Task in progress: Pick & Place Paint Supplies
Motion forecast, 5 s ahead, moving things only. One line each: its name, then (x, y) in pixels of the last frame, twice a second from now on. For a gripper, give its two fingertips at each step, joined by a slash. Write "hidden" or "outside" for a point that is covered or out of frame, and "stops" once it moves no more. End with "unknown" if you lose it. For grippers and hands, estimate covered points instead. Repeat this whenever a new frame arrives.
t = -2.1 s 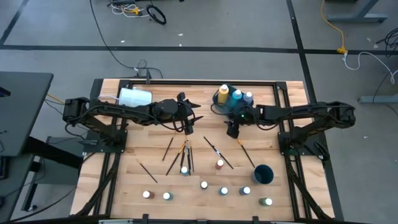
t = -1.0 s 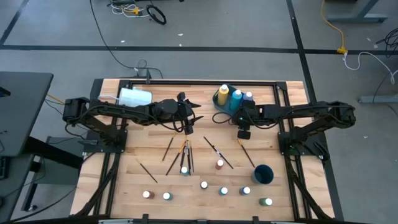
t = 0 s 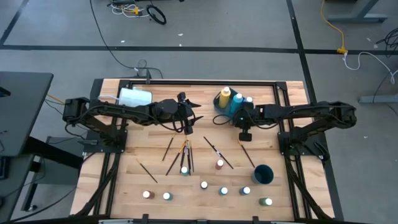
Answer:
dark teal tray: (231, 107) (225, 121) stops
large yellow paint bottle: (225, 98) (218, 110) stops
large turquoise paint bottle: (236, 104) (231, 115) (230, 117) (230, 118) (229, 117) stops
large blue paint bottle: (246, 107) (241, 117) (240, 119) (240, 121) stops
robot's left gripper: (201, 106)/(203, 116) (201, 106)/(203, 116) (201, 106)/(203, 116) (201, 106)/(203, 116) (200, 107)/(203, 117) (200, 107)/(203, 117) (200, 107)/(202, 117) (201, 111)/(202, 119) (202, 116)/(203, 122) (202, 141)/(200, 149) (202, 137)/(201, 145)
robot's right gripper: (237, 125)/(237, 125) (234, 137)/(234, 137) (234, 141)/(234, 140) (233, 141)/(233, 141) (235, 137)/(235, 136) (232, 140)/(232, 137) (229, 139)/(229, 134) (229, 130)/(229, 129) (223, 134)/(223, 134) (217, 152)/(215, 148) (218, 166)/(216, 158)

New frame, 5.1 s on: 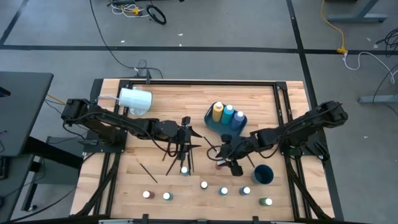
small red paint bottle: (220, 165) (219, 162) (223, 152) (235, 132) (238, 128) (238, 126) (239, 123) (241, 120) stops
robot's left gripper: (202, 137)/(201, 146) (202, 137)/(201, 145) (202, 137)/(201, 145) (203, 137)/(201, 145) (203, 136)/(202, 144) (203, 136)/(202, 144) (203, 136)/(202, 144) (203, 136)/(202, 144) (203, 136)/(202, 144) (202, 141)/(200, 149) (189, 166)/(185, 173)
robot's right gripper: (218, 166)/(216, 158) (220, 165)/(218, 160) (223, 149)/(223, 144) (234, 132)/(236, 127) (237, 128)/(239, 124) (238, 127)/(240, 120) (239, 124)/(241, 119) (241, 119)/(244, 114) (241, 116)/(245, 110) (234, 111)/(238, 103) (221, 135)/(221, 126)

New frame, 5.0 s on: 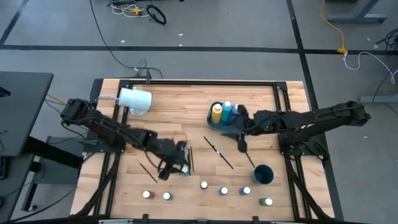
small teal paint bottle: (185, 171) (185, 171) (185, 170) (189, 163) (198, 146) (208, 129) (213, 119) stops
thin black paintbrush: (192, 156) (192, 156) (192, 156) (193, 156) (196, 155) (199, 155) (202, 154) (205, 154) stops
robot's left gripper: (189, 166)/(185, 173) (187, 165)/(184, 174) (189, 165)/(186, 175) (190, 167)/(188, 174) (197, 165)/(196, 170) (214, 126)/(215, 132) (216, 113)/(217, 117) (214, 115)/(215, 120) (214, 113)/(215, 119) (217, 117)/(217, 123) (208, 131)/(207, 138)
robot's right gripper: (221, 135)/(221, 126) (208, 147)/(208, 137) (207, 145)/(206, 136) (207, 146)/(207, 136) (208, 146)/(207, 137) (229, 133)/(230, 124) (230, 135)/(232, 126) (230, 134)/(232, 126) (230, 134)/(232, 126) (230, 140)/(231, 131) (226, 173)/(221, 165)

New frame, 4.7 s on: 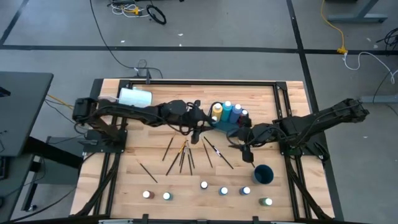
small blue paint bottle: (223, 191) (223, 191) (223, 191) (223, 191) (224, 187) (227, 170) (232, 147) (238, 125) (240, 119) stops
robot's left gripper: (215, 122)/(215, 129) (205, 135)/(204, 142) stops
robot's right gripper: (228, 147)/(228, 138) (229, 187)/(222, 179) (227, 193)/(220, 187) (226, 196)/(219, 189) (223, 194)/(219, 190) (226, 149)/(224, 144) (234, 125)/(236, 120) (237, 120)/(239, 116) (239, 116)/(242, 111) (241, 114)/(245, 108) (233, 119)/(236, 113)

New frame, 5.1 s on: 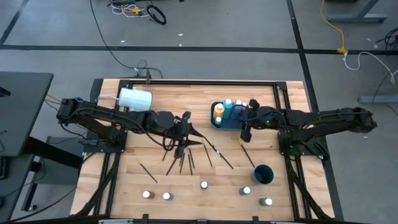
robot's left gripper: (203, 137)/(202, 144) (201, 142)/(199, 148) (200, 140)/(199, 145) (197, 143)/(197, 148) (196, 151)/(194, 159) (192, 158)/(190, 165) (186, 157)/(184, 164) (174, 147)/(172, 154) (171, 154)/(168, 161) stops
robot's right gripper: (232, 123)/(233, 116) (228, 128)/(229, 121) (227, 129)/(228, 122) (222, 135)/(222, 127) (220, 149)/(217, 140) (225, 161)/(220, 152) (225, 161)/(220, 152) (224, 159)/(219, 150) (221, 166)/(215, 158) (213, 186)/(205, 179) (208, 190)/(200, 184)

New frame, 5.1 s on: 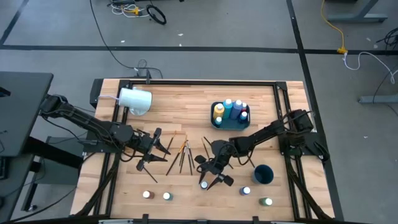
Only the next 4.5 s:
small black paint bottle: (204, 185) (204, 185) (206, 164) (209, 144) (218, 131) (226, 117) (226, 116) (227, 118) stops
robot's left gripper: (171, 154)/(168, 161) (171, 154)/(168, 161) (171, 154)/(168, 161) (171, 154)/(168, 161) (171, 152)/(169, 159) (171, 152)/(169, 159) (171, 152)/(169, 159) (171, 152)/(169, 159) (174, 155)/(171, 162) (177, 172)/(172, 178)
robot's right gripper: (207, 190)/(200, 184) (206, 191)/(199, 185) (201, 182)/(197, 178) (212, 142)/(211, 137) (226, 119)/(228, 114) (222, 115)/(226, 111) (221, 114)/(225, 111) (219, 113)/(224, 107) (218, 125)/(219, 118) (230, 159)/(225, 151)

